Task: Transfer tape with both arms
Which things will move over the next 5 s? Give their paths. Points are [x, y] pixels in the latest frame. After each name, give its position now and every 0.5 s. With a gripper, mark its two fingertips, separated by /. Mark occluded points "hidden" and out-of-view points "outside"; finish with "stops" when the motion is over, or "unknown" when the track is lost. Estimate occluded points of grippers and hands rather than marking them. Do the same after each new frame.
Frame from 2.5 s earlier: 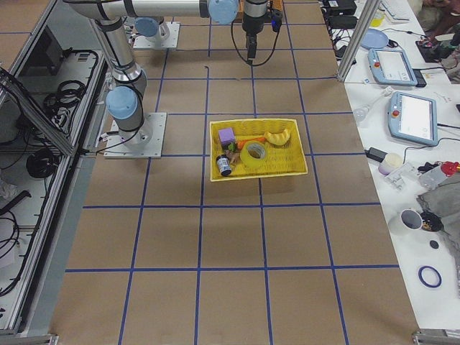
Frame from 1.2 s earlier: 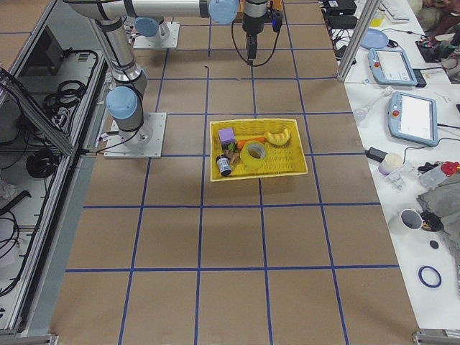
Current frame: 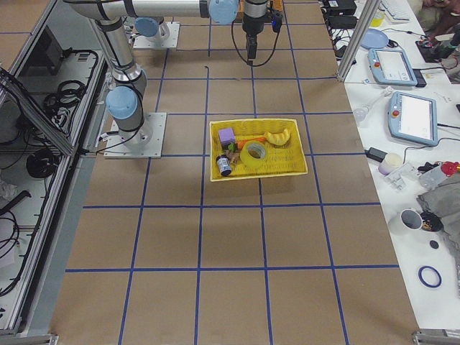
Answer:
yellow tape roll: [254, 155] [254, 155] [254, 155] [254, 155] [254, 155] [254, 156] [255, 150] [267, 117] [259, 92] [244, 69] [238, 64]
right gripper: [251, 63]/[251, 58] [258, 83]/[258, 78] [264, 106]/[264, 100] [267, 134]/[267, 128] [265, 150]/[265, 143] [257, 154]/[257, 148] [256, 145]/[256, 141] [267, 111]/[267, 108] [260, 86]/[260, 83] [245, 65]/[245, 62] [242, 58]/[242, 54]

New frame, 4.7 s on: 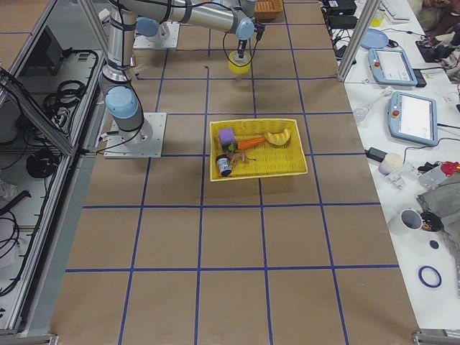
right gripper: [241, 58]/[241, 55] [243, 58]/[243, 54] [244, 57]/[244, 53] [250, 65]/[250, 61] [255, 75]/[255, 70] [253, 73]/[253, 68] [251, 71]/[251, 66] stops

